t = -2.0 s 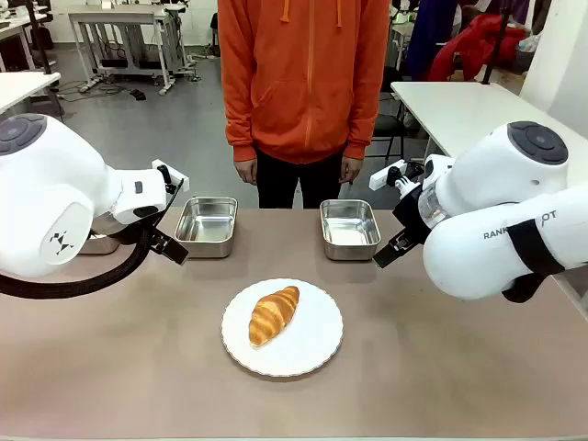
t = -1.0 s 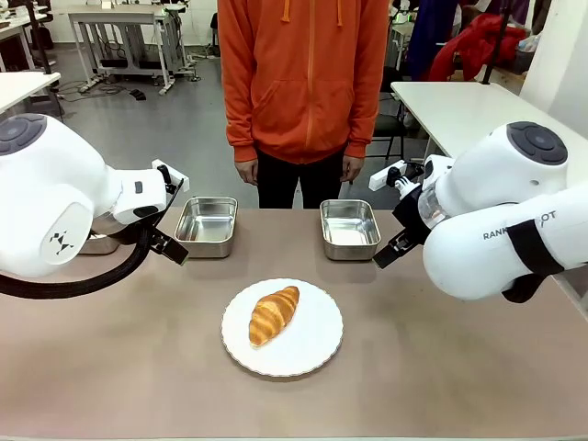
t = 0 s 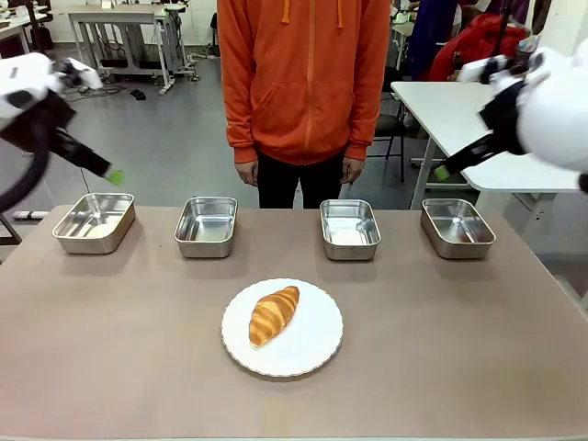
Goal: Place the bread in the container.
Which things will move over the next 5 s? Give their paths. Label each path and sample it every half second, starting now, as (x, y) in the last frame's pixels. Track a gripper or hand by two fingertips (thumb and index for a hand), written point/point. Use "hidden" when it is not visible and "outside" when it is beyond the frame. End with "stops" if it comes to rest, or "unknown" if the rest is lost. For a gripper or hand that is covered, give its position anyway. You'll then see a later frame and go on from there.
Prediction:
robot's left gripper: (110, 181)/(85, 164) (32, 185)/(27, 164) (32, 186)/(25, 166) (15, 159)/(8, 143) (17, 134)/(13, 124) (14, 125)/(10, 118) stops
robot's right gripper: (475, 159)/(441, 172) (537, 147)/(511, 162) (527, 153)/(501, 168) (549, 135)/(523, 148) (553, 123)/(529, 133) stops

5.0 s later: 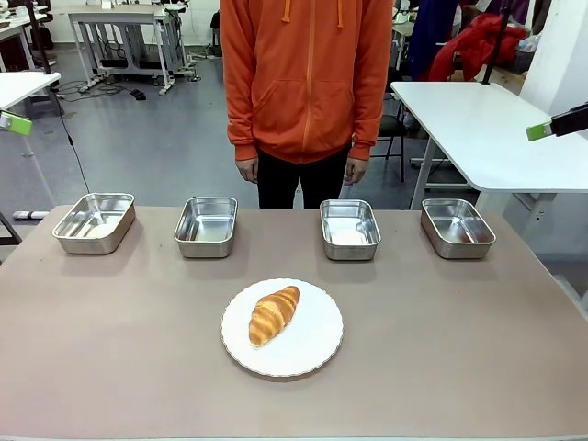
hand on the left: (255, 178)/(254, 183) (264, 179)/(263, 184) (275, 181)/(274, 186) (286, 182)/(285, 187) (277, 181)/(276, 186) (257, 178)/(256, 183) stops
hand on the right: (347, 179)/(346, 185) (372, 184)/(378, 190) (397, 188)/(412, 194) (423, 193)/(446, 199) (421, 193)/(446, 199) (420, 193)/(447, 199) (420, 187)/(447, 199) stops
robot's right gripper: (553, 124)/(529, 133) (552, 124)/(528, 132) (552, 124)/(528, 132) (552, 124)/(528, 132) (551, 123)/(527, 131) (493, 97)/(456, 105) (430, 125)/(377, 129) (376, 189)/(322, 188) (379, 178)/(325, 178) (354, 236)/(300, 227) (305, 281)/(255, 263)

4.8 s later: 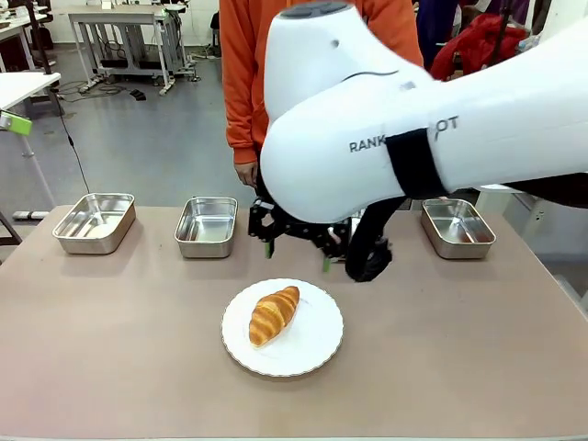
golden croissant: (273, 315) (273, 315) (273, 315) (273, 315) (272, 315) (271, 313) (270, 311) (282, 284) (335, 231) (388, 210) (409, 201)
robot's right gripper: (324, 268)/(272, 253) (293, 300)/(245, 280) (292, 321)/(248, 301) (293, 324)/(251, 305) (290, 328)/(253, 310) (281, 327)/(262, 318) (282, 326)/(259, 315) (288, 299)/(264, 288) (350, 233)/(321, 225) (404, 212)/(378, 212) (401, 214)/(374, 213)

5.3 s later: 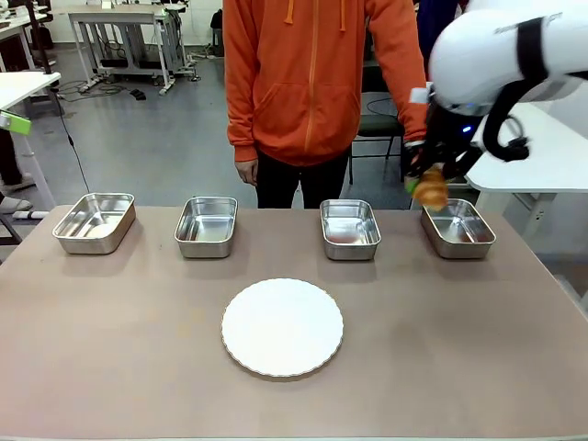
golden croissant: (432, 187) (461, 188) (452, 205) (452, 211) (451, 218) (450, 225) stops
robot's right gripper: (435, 192)/(409, 191) (466, 187)/(443, 187) (453, 206)/(432, 207) (456, 214)/(435, 215) (470, 216)/(441, 220) (474, 207)/(441, 211) (477, 203)/(443, 207) (476, 204)/(442, 207) (476, 204)/(442, 207) (479, 196)/(445, 200) (532, 171)/(489, 172)

